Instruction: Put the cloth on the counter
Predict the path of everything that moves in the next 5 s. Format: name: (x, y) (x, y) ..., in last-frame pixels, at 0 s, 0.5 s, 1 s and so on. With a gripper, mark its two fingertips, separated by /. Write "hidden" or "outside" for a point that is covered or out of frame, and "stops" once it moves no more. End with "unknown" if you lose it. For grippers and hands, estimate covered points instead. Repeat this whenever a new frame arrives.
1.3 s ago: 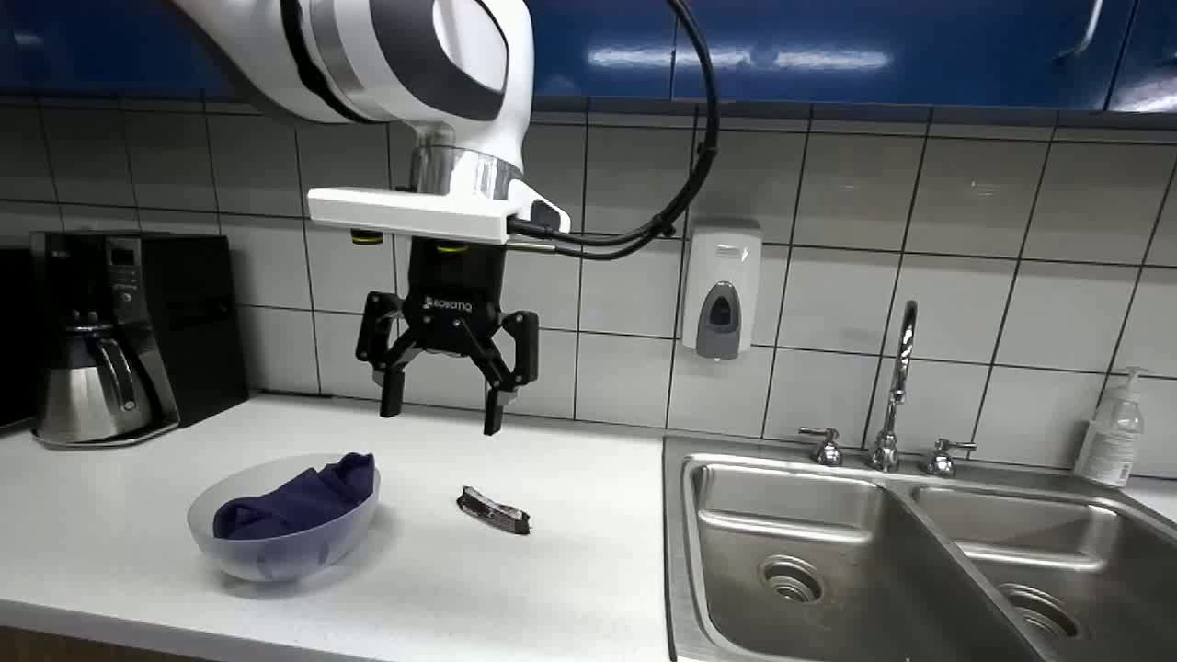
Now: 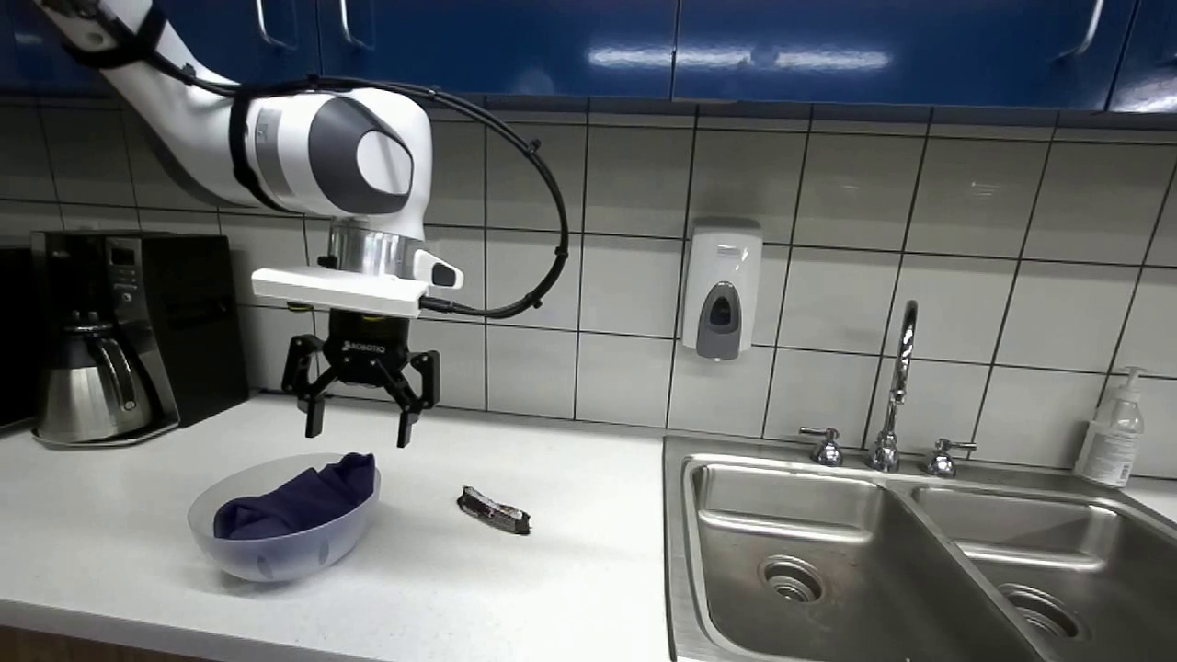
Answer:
dark blue cloth: (298, 506) (298, 506) (298, 506) (298, 506) (294, 505) (292, 503) (300, 506) (305, 506) (308, 502) (308, 465) (332, 419)
gripper: (403, 445)/(319, 437) (359, 450)/(277, 444) (324, 464)/(240, 461) (307, 477)/(223, 477) (300, 494)/(218, 501) (299, 508)/(218, 520) (300, 513)/(251, 521) (281, 519)/(277, 519) (304, 493)/(300, 493) (317, 419)/(312, 419) (342, 358)/(338, 358)

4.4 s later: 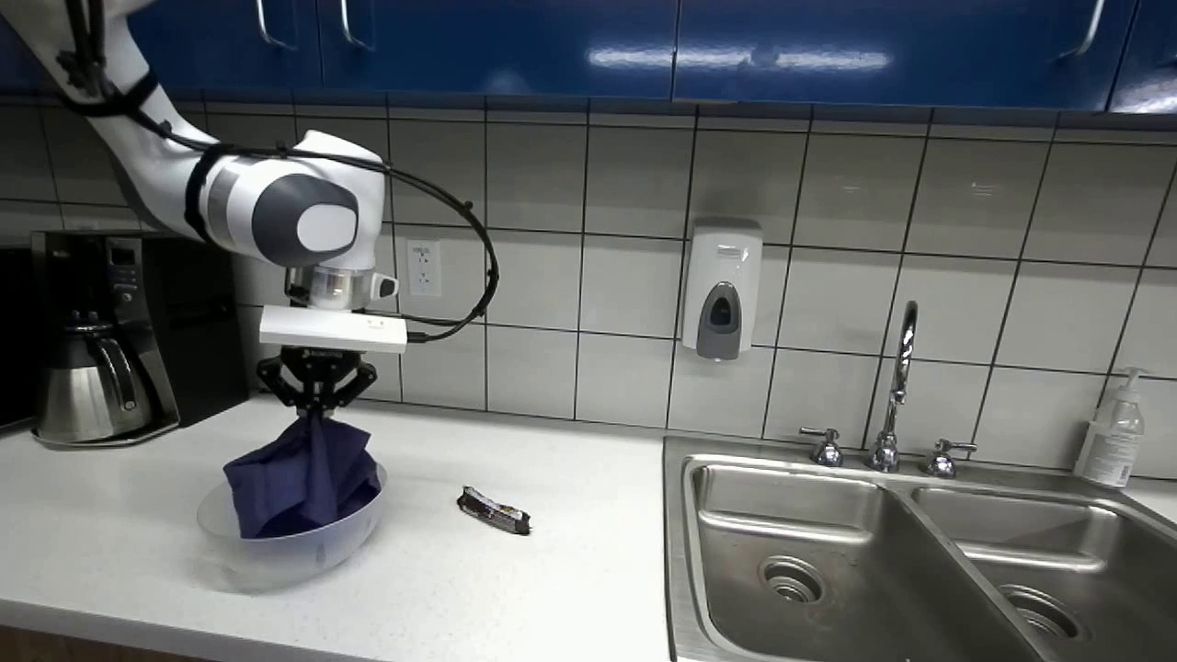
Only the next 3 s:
dark blue cloth: (303, 476) (324, 419) (372, 438) (422, 462) (458, 493) (459, 541) (460, 583)
gripper: (316, 432)/(312, 432) (335, 368)/(331, 368) (371, 339)/(367, 339) (450, 366)/(446, 367) (453, 443)/(448, 443) (458, 503)/(454, 503) (479, 536)/(452, 536)

